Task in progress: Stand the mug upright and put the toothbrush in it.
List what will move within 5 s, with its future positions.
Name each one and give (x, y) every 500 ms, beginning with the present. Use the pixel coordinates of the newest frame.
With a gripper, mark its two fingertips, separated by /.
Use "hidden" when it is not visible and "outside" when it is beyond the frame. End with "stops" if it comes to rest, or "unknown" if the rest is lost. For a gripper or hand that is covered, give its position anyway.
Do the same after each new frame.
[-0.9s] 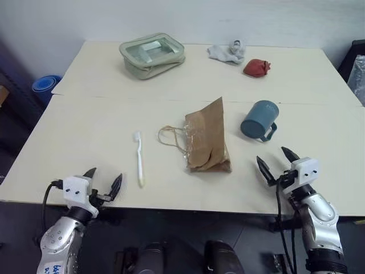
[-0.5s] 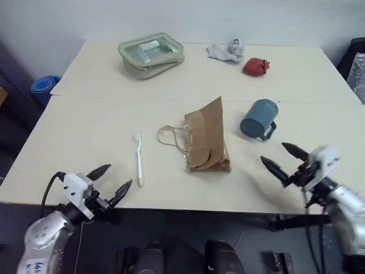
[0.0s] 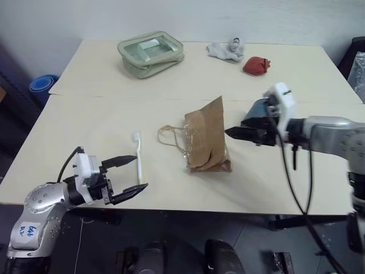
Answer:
brown paper bag: (205, 139) (214, 134) (259, 106) (313, 124) (338, 144) stops
blue mug: (259, 119) (259, 119) (259, 119) (256, 118) (254, 116) (254, 116) (253, 116) (253, 116) (232, 128) (213, 139) (198, 145)
left gripper: (137, 157)/(148, 184) (143, 162)/(155, 188) (143, 151)/(156, 176) (145, 145)/(158, 171) (145, 146)/(157, 170) (144, 146)/(156, 169) (144, 145)/(158, 169) (145, 144)/(159, 168) (125, 150)/(142, 170) (100, 157)/(119, 172) (66, 172)/(90, 181)
right gripper: (224, 131)/(241, 122) (224, 132)/(234, 128) (279, 107)/(283, 105) (334, 121)/(337, 122) outside (317, 122)/(331, 116) (288, 126)/(297, 120) (259, 130)/(262, 124) (250, 137)/(255, 125) (242, 150)/(251, 132) (240, 171)/(250, 146)

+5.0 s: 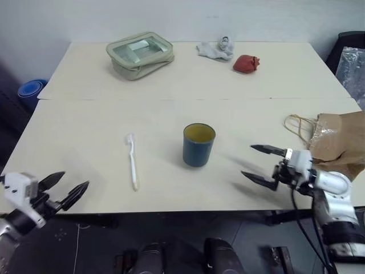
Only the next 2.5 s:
brown paper bag: (339, 144) (342, 146) (344, 149) stops
blue mug: (198, 145) (203, 149) (207, 150) stops
white toothbrush: (133, 161) (136, 161) (140, 160) (154, 118) (208, 101) (218, 126)
left gripper: (66, 172)/(90, 181) (116, 153)/(121, 157) (143, 152)/(142, 155) (156, 116)/(157, 119) (208, 98)/(212, 103) (210, 102)/(219, 123)
right gripper: (240, 171)/(250, 146) (244, 176)/(254, 147) (241, 176)/(252, 145) (251, 179)/(265, 149) (264, 185)/(282, 157) (268, 189)/(288, 162)

